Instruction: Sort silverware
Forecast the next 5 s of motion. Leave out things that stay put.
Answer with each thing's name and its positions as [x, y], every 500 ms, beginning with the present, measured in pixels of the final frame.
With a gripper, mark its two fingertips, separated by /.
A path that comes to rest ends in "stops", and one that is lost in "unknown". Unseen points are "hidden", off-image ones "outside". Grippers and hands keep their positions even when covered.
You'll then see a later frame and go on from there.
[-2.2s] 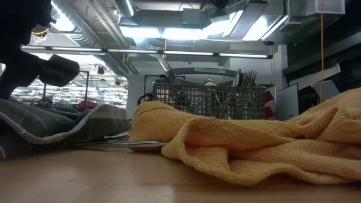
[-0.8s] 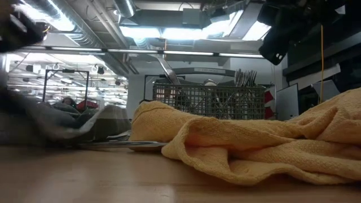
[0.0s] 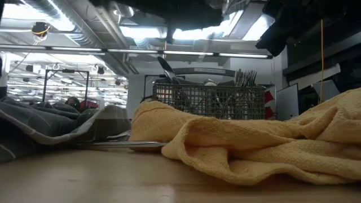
silver fork: [211, 27] [215, 47] [228, 69] [232, 87] [235, 95] [236, 97] [236, 97] hidden hidden hidden hidden
robot's left gripper: [221, 21]/[222, 20] [219, 40]/[220, 40] [232, 59]/[232, 58] [232, 79]/[234, 79] [234, 73]/[240, 72] [234, 37]/[240, 33] [198, 40]/[203, 35] [163, 33]/[166, 28] [157, 30]/[159, 24] [136, 9]/[138, 0] outside
robot's right gripper: [262, 39]/[257, 46] [255, 56]/[254, 60] [255, 57]/[254, 60] [255, 57]/[254, 60] [256, 58]/[254, 61] [257, 73]/[252, 75] [253, 97]/[244, 98] [257, 134]/[247, 131] [255, 145]/[247, 143] [241, 135]/[240, 135] [225, 105]/[224, 105]

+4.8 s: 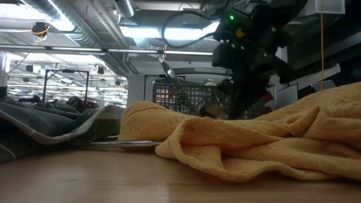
silver spoon: [232, 120] [214, 72] [211, 30] [218, 51] [224, 72] [227, 81] [226, 84] [221, 97] stops
robot's left gripper: outside [108, 0]/outside [108, 0]/outside [108, 0]/outside [109, 0]/outside [109, 0]/outside outside outside [146, 35]/[153, 26] [155, 82]/[164, 75] [126, 89]/[122, 76]
robot's right gripper: [231, 119]/[231, 119] [210, 73]/[210, 73] [207, 28]/[207, 28] [212, 47]/[212, 47] [220, 65]/[220, 65] [220, 76]/[221, 77] [220, 76]/[221, 77] [219, 62]/[222, 65] [226, 38]/[229, 42] [228, 43]/[230, 46] [228, 44]/[230, 48]

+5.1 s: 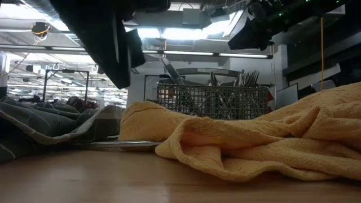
silver table knife: [153, 145] [153, 145] [153, 145] [153, 136] [155, 101] [187, 56] [203, 50] [206, 60] [208, 62] [210, 62] [210, 59]
yellow towel: [245, 135] [245, 135] [246, 136] [245, 136] [241, 135] [246, 128] [253, 125] stops
gray checked towel: [59, 127] [59, 127] [59, 127] [59, 126] [59, 119] [60, 126] stops
robot's left gripper: [124, 87]/[113, 71] [157, 138]/[153, 137] [152, 152]/[146, 154] [146, 146]/[144, 147] [147, 109]/[147, 104] [188, 59]/[188, 51] [211, 53]/[211, 47] [213, 64]/[215, 59] [218, 63]/[220, 58] stops
robot's right gripper: [229, 45]/[230, 48] [229, 44]/[230, 48] [229, 45]/[231, 49] [230, 48]/[232, 52] [230, 48]/[232, 52] [236, 40]/[234, 46] [258, 33]/[252, 43] [260, 38]/[251, 45] [262, 54]/[252, 56] [260, 67]/[250, 67] [260, 54]/[250, 55]

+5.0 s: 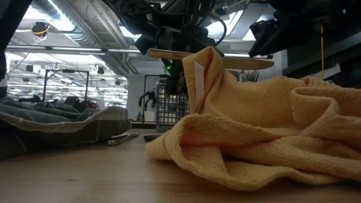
silver table knife: [210, 59] [210, 60] [210, 60] [210, 60] [210, 60] [237, 66] [244, 58] hidden hidden hidden hidden
yellow towel: [255, 124] [255, 124] [255, 124] [255, 124] [255, 124] [253, 125] [242, 134] [240, 136] stops
robot's left gripper: [218, 63]/[219, 58] [217, 64]/[219, 58] [217, 64]/[219, 58] [218, 64]/[219, 59] [217, 64]/[219, 58] [215, 65]/[218, 51] [209, 25]/[209, 12] [192, 25]/[194, 16] [184, 43]/[186, 34] [179, 69]/[179, 62] [186, 128]/[184, 127]
robot's right gripper: [260, 56]/[250, 57] [269, 55]/[257, 58] [266, 66]/[255, 68] [265, 76]/[258, 76] [261, 78]/[259, 78] [264, 78]/[264, 78] [257, 43]/[257, 43] [242, 29]/[242, 29] [245, 62]/[242, 64] [253, 89]/[248, 92] [253, 88]/[249, 92]

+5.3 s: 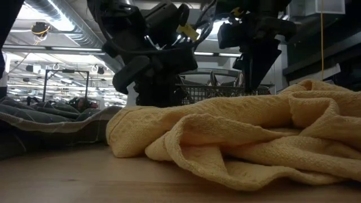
silver table knife: hidden hidden [210, 80] [206, 68] [201, 53] [197, 40] [199, 36] [199, 36] [199, 35] [203, 35] [206, 35]
robot's left gripper: [186, 134]/[183, 133] [183, 143]/[182, 143] [193, 100]/[192, 99] [195, 70]/[196, 69] [196, 64]/[197, 63] [203, 38]/[205, 36] [204, 36]/[206, 34] stops
robot's right gripper: [253, 88]/[249, 92] [254, 89]/[250, 92] [255, 73]/[251, 77] [247, 48]/[248, 51] [261, 15]/[267, 20] outside/[244, 6] outside/[227, 4] [215, 12]/[219, 19] [207, 14]/[212, 21] [207, 16]/[207, 17] [207, 15]/[207, 16]

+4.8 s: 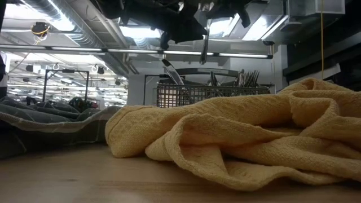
silver table knife: [207, 34] [204, 37] [191, 62] [189, 76] [185, 85] [183, 90] stops
robot's left gripper: [204, 37]/[207, 33] [192, 39]/[198, 34] [156, 47]/[161, 41] [136, 51]/[142, 45] [135, 58]/[143, 51] [153, 88]/[163, 82] [170, 129]/[179, 126] [175, 131]/[183, 129] [175, 132]/[182, 131] [173, 142]/[178, 142] [176, 138]/[177, 138]
robot's right gripper: [207, 18]/[208, 18] [202, 18]/[202, 18] [185, 47]/[185, 48] [187, 58]/[188, 59] [192, 58]/[196, 59] [207, 38]/[210, 39] [216, 22]/[219, 25] [221, 30]/[224, 32] stops

